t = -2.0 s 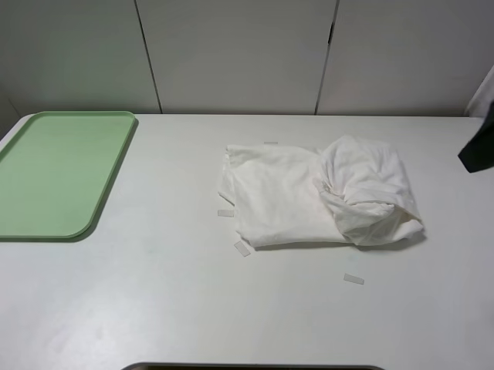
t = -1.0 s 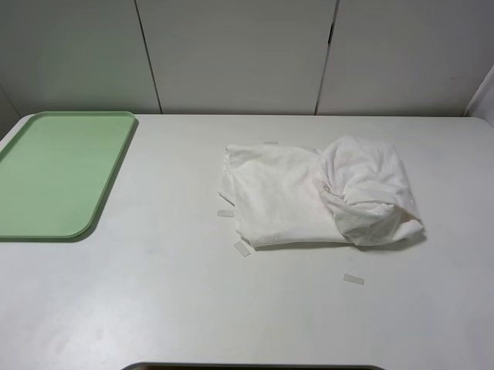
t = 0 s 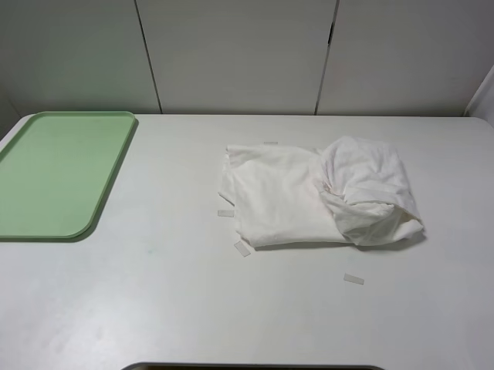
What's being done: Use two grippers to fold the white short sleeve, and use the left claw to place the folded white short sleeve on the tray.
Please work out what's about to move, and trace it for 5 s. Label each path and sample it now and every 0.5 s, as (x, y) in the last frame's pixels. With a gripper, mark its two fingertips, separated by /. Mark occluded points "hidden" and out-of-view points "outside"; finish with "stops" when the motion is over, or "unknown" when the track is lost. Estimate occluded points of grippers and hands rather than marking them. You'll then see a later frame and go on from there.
white short-sleeve shirt: (320, 194) (320, 194) (320, 194) (320, 194) (320, 194) (320, 194) (320, 194) (320, 194) (320, 194) (326, 196) (299, 193)
left gripper: outside outside outside outside (71, 132)/(34, 142) (188, 160)/(139, 166) (238, 186)/(189, 188) (254, 199)/(206, 203) (276, 197)/(234, 199) (262, 201)/(255, 202) (242, 176)/(236, 175)

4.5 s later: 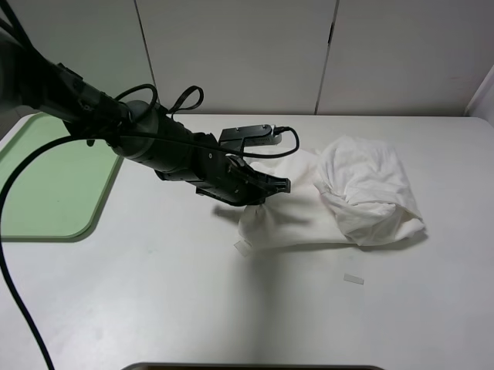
white short-sleeve shirt: (327, 196) (300, 193) (269, 190) (210, 191) (213, 205) (250, 224) (256, 225) (263, 227) (266, 225) (266, 220) (266, 217)
left gripper: (262, 202)/(256, 203) (243, 177)/(237, 176) (219, 152)/(213, 150) (171, 144)/(165, 141) (194, 154)/(188, 152) (241, 186)/(234, 184) (254, 197)/(248, 195) (268, 208)/(262, 206) (290, 221)/(260, 203) (315, 233)/(251, 191) (323, 198)/(275, 161)

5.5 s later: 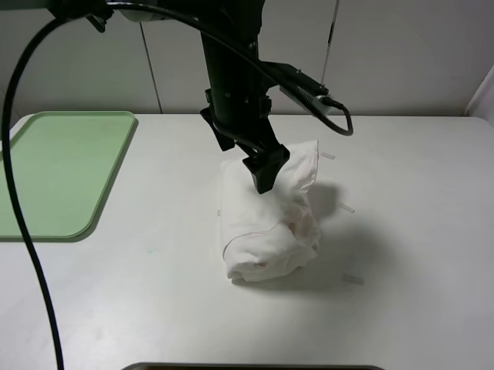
white short-sleeve shirt: (269, 212) (269, 212) (273, 213) (277, 214) (279, 214) (281, 213) (282, 213) (284, 214) (286, 216) (278, 213) (246, 198)
left gripper: (262, 193)/(226, 150) (272, 214)/(239, 172) (299, 207)/(262, 165) (327, 201)/(285, 159) (329, 194)/(283, 154) (290, 201)/(242, 168) (263, 209)/(213, 184) (271, 224)/(222, 207) (279, 238)/(231, 229) (264, 233)/(240, 228) (225, 210)/(214, 206)

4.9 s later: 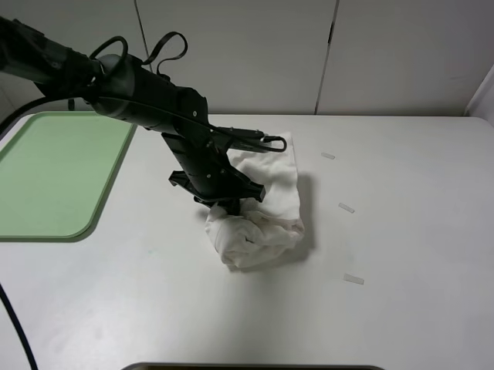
white short-sleeve shirt: (255, 203) (200, 176) (149, 170) (99, 165) (48, 160) (47, 162) (45, 164) stops
left gripper: (234, 215)/(222, 212) (180, 182)/(168, 179) (127, 176)/(113, 172) (74, 170)/(58, 166) (21, 163)/(3, 160) (20, 151)/(2, 148) (18, 139)/(1, 135) (17, 127)/(0, 122) outside outside outside

